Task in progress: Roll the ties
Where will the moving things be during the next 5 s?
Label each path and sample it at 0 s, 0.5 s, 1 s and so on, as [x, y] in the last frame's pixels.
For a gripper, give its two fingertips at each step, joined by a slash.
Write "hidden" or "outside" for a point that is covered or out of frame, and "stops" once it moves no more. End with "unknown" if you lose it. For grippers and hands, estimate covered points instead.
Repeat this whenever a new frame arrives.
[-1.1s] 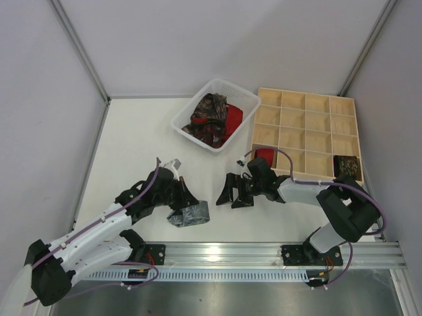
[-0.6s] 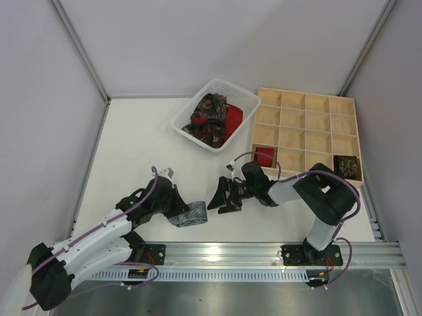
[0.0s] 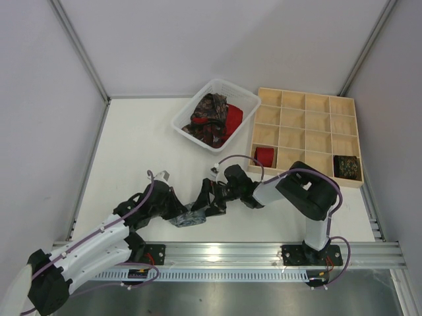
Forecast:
gray patterned tie: [190, 215] [188, 215] [187, 215] [193, 201] [266, 167] [287, 163] [289, 161] [289, 161] [289, 162] [290, 161] hidden
robot's left gripper: [186, 209]/[186, 209] [184, 211]/[184, 211] [184, 210]/[184, 210] [181, 208]/[182, 208] [185, 204]/[186, 203] [189, 201]/[190, 201] stops
robot's right gripper: [192, 210]/[203, 215] [187, 210]/[198, 216] [187, 213]/[193, 216] [193, 204]/[197, 205] [266, 164]/[271, 164] [290, 161]/[296, 161] [291, 161]/[296, 160] [291, 161]/[296, 161] [284, 162]/[299, 162] [283, 161]/[302, 161] [286, 149]/[311, 152]

